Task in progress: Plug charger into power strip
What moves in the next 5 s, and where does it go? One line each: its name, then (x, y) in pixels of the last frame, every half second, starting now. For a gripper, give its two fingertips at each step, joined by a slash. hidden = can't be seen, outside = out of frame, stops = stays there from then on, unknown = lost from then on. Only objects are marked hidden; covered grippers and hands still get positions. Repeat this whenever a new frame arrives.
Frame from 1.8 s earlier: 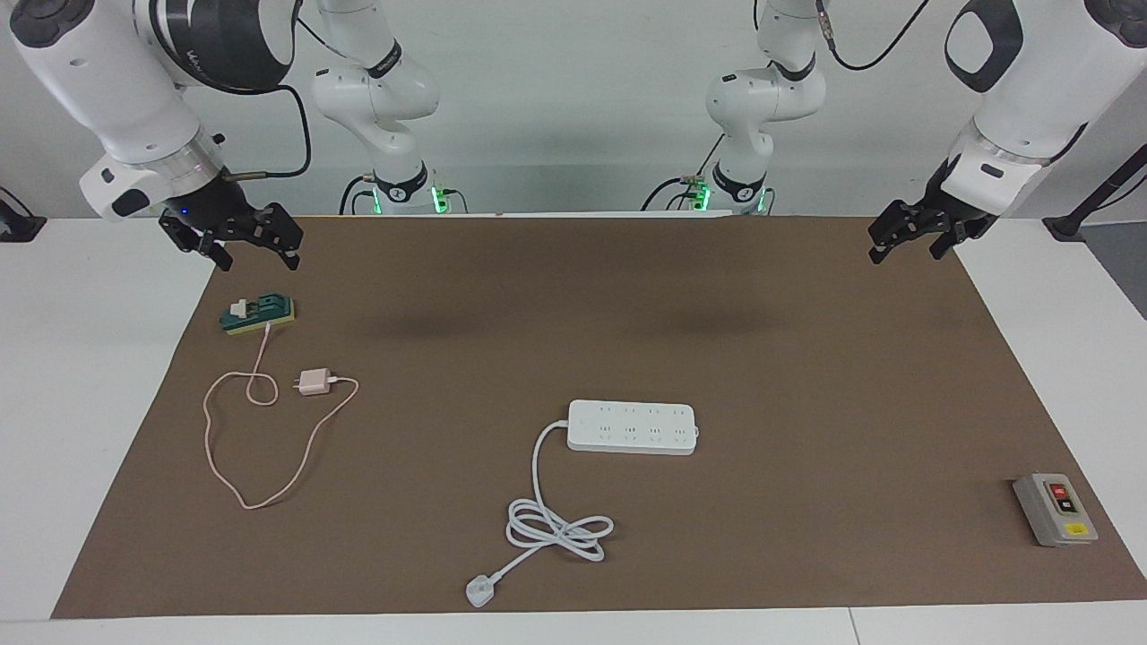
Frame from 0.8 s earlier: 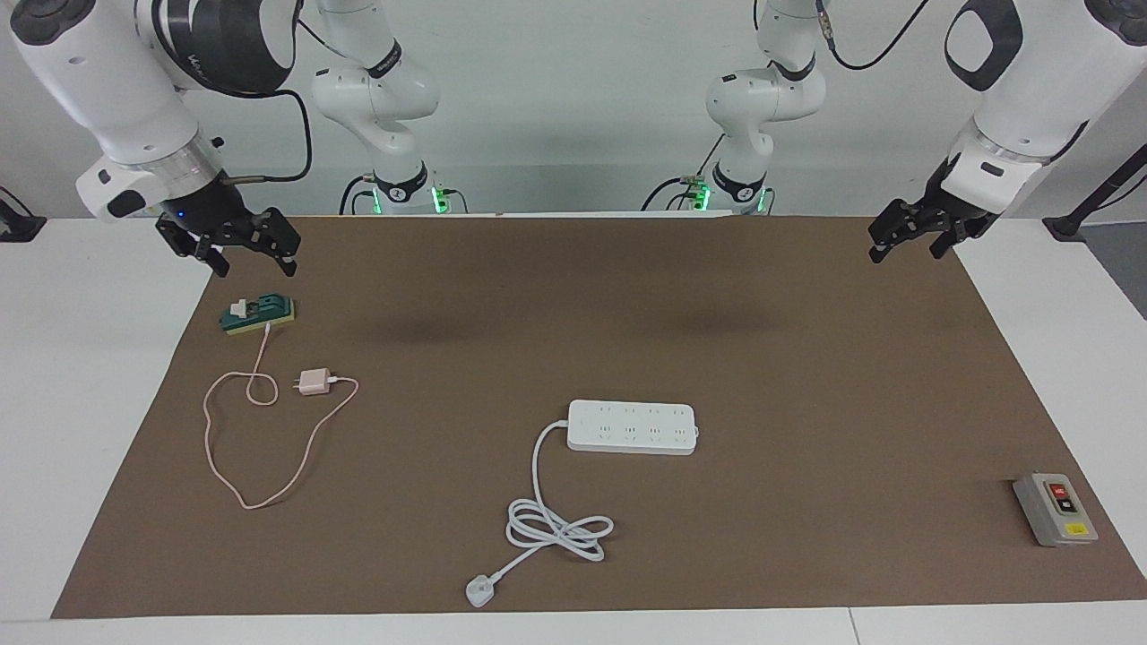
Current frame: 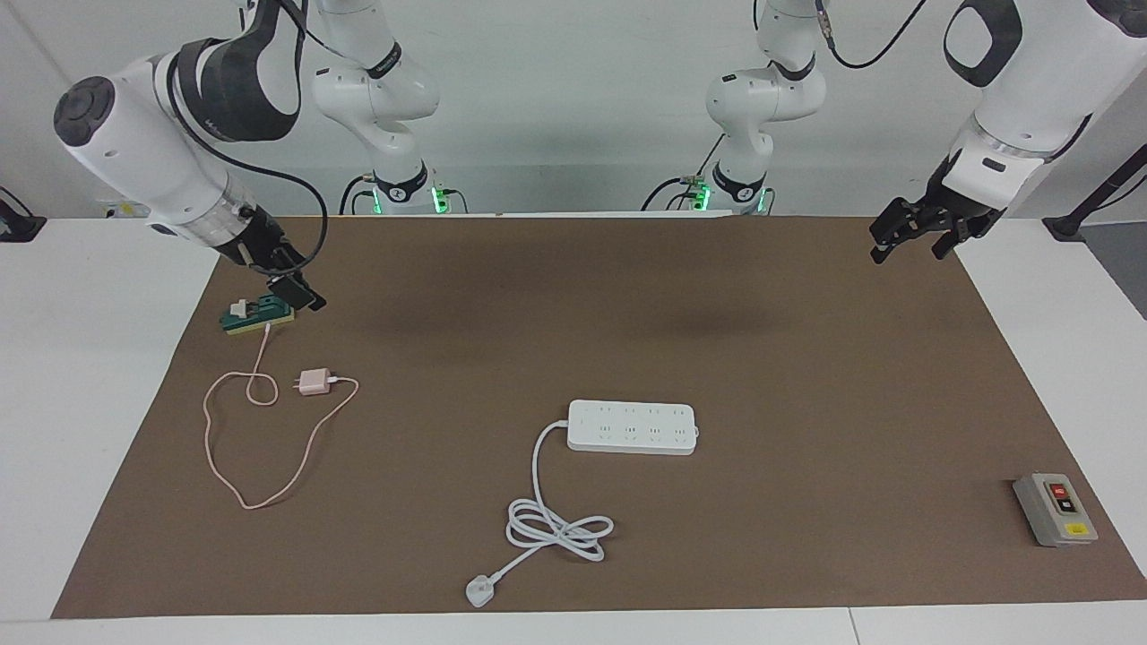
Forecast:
pink charger: (314, 382) (314, 382) (314, 382) (314, 382) (314, 382) (314, 382) (314, 381) (315, 374) (321, 372) (355, 354) (426, 331)
robot's left gripper: (879, 257)/(935, 253) (858, 272)/(912, 271) (844, 279)/(894, 282) (807, 266)/(842, 284) (797, 276)/(799, 309) (771, 313)/(763, 348) (705, 319)/(697, 356) (664, 329)/(656, 364) (644, 331)/(638, 366) (631, 327)/(623, 362) (628, 327)/(620, 362)
robot's right gripper: (301, 265)/(320, 305) (318, 311)/(321, 354) (309, 335)/(307, 378) (310, 343)/(313, 382) (312, 349)/(311, 389) (308, 359)/(308, 399) (308, 360)/(309, 400) (316, 369)/(317, 389) (322, 368)/(322, 387) (356, 348)/(358, 370) (421, 323)/(425, 345)

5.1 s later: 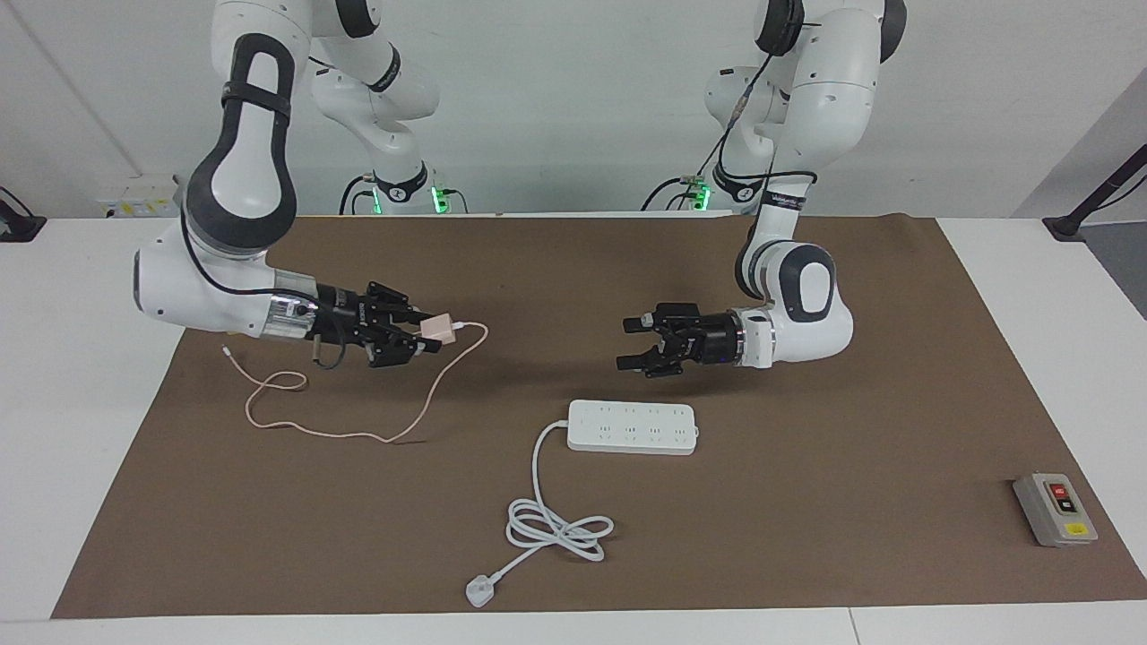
pink charger: (436, 328) (498, 326) (515, 348) (567, 348) (596, 348) stops
robot's left gripper: (628, 327)/(621, 362) (632, 332)/(624, 367) (630, 333)/(622, 367) (611, 335)/(605, 368) (612, 339)/(607, 371) (607, 341)/(604, 375) (611, 353)/(611, 386) (607, 339)/(612, 373) (596, 334)/(605, 367) stops
robot's right gripper: (433, 323)/(437, 345) (499, 322)/(504, 344) (513, 341)/(514, 364) (586, 340)/(586, 362) stops

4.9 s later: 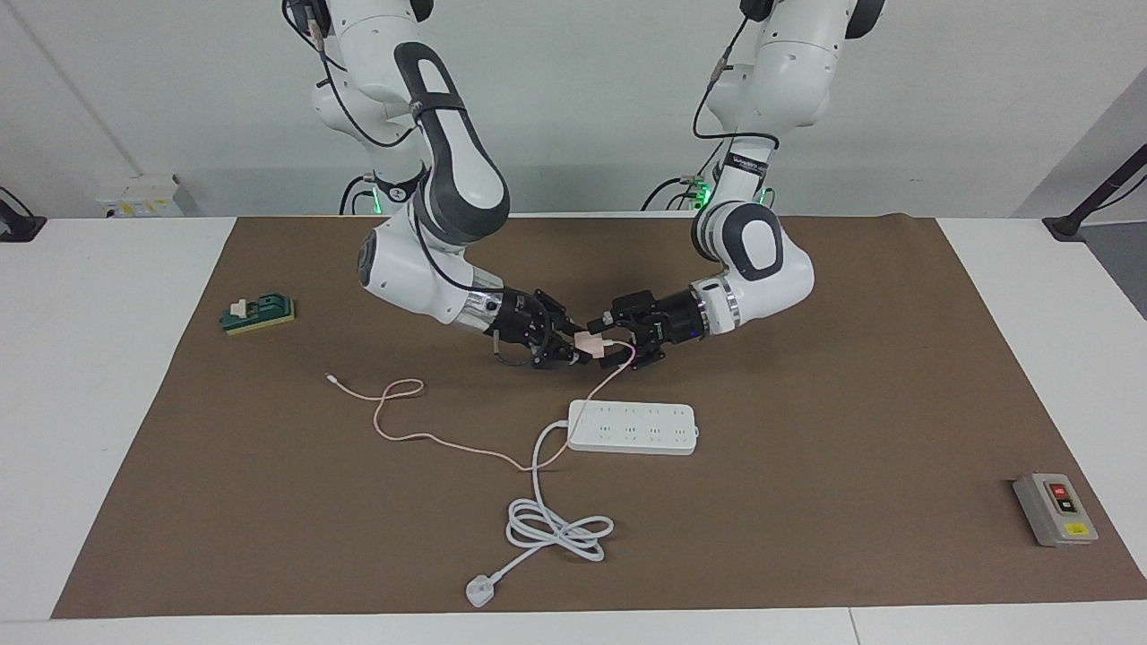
pink charger: (588, 344) (588, 344) (588, 344) (588, 344) (588, 344) (588, 344) (588, 344) (588, 345) (589, 347) (604, 345) (646, 335)
robot's left gripper: (593, 331)/(602, 364) (591, 326)/(600, 360) (594, 328)/(602, 362) (595, 334)/(603, 363) (594, 336)/(601, 362) (593, 338)/(599, 360) (592, 345)/(595, 357) (592, 345)/(595, 357) (592, 346)/(595, 357) (606, 345)/(609, 356) (655, 334)/(659, 345)
robot's right gripper: (585, 337)/(588, 358) (584, 337)/(588, 358) (584, 337)/(588, 358) (584, 337)/(588, 358) (584, 337)/(588, 358) (584, 337)/(588, 358) (583, 338)/(586, 359) (583, 338)/(586, 359) (578, 328)/(584, 366) (561, 328)/(572, 367) (495, 333)/(511, 370)

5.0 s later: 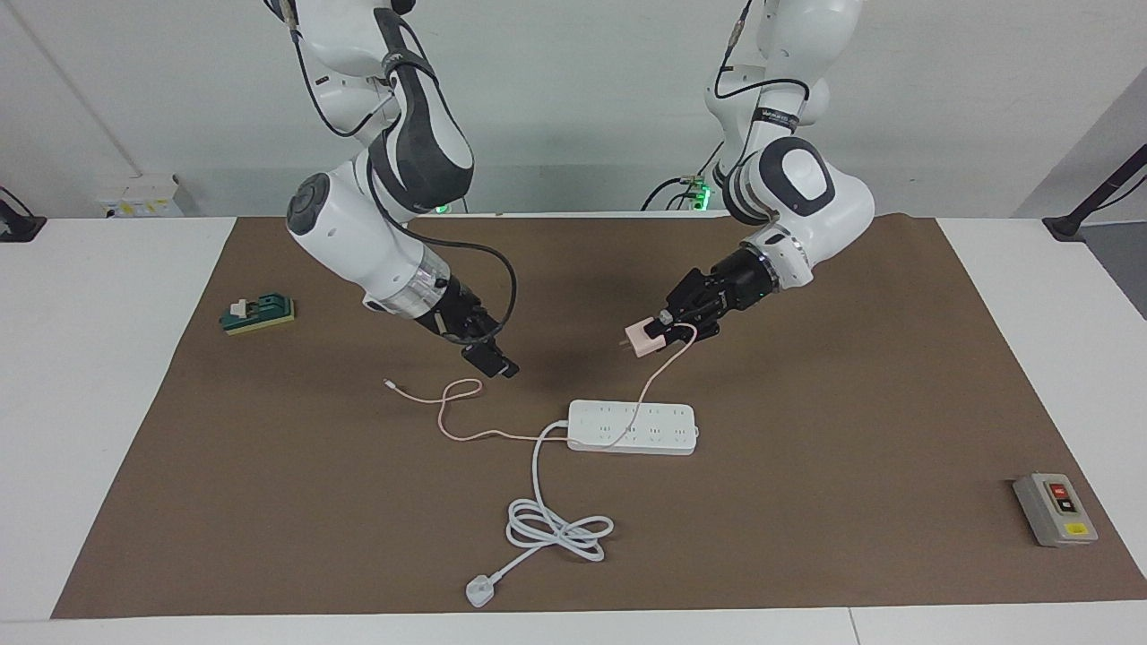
pink charger: (645, 335) (727, 299) (803, 267) (825, 290) (845, 308) (857, 317) (859, 329) (861, 332) (855, 343) (789, 371) (754, 350)
robot's left gripper: (654, 334)/(658, 345) (728, 314)/(736, 322) (810, 270)/(821, 268) (836, 310)/(845, 299) (854, 316)/(863, 304) (868, 320)/(872, 305) (870, 337)/(868, 321) (875, 339)/(871, 322) (873, 348)/(867, 330) (796, 379)/(789, 362) (775, 359)/(771, 342)
robot's right gripper: (495, 333)/(511, 371) (425, 348)/(459, 372) (359, 330)/(406, 346) (332, 291)/(385, 303) (270, 268)/(328, 274) (271, 243)/(330, 247) (263, 264)/(323, 266) (245, 272)/(306, 273) (240, 270)/(300, 273) (236, 268)/(297, 272) (227, 266)/(290, 267)

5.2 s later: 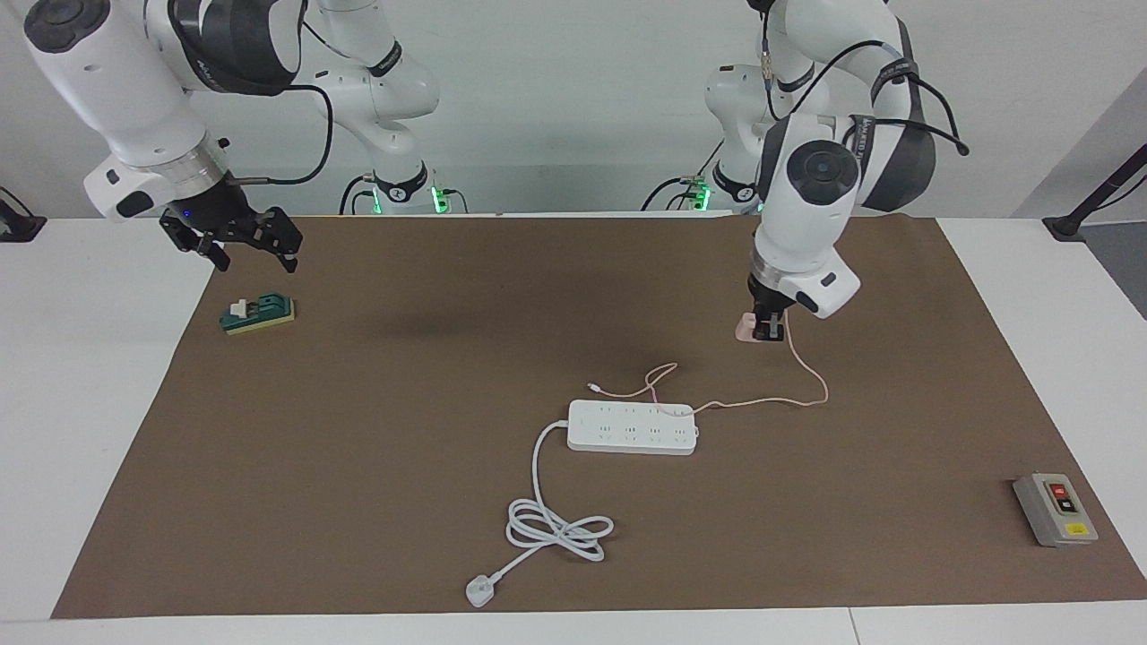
pink charger: (751, 328) (711, 249) (704, 189) (717, 237) (720, 328) (707, 392) (694, 409) (687, 409) stops
robot's left gripper: (761, 335)/(760, 319) (723, 253)/(728, 238) (705, 186)/(713, 173) (732, 240)/(738, 225) (726, 335)/(729, 318) (714, 403)/(715, 385) (703, 419)/(702, 402) (692, 416)/(692, 399) stops

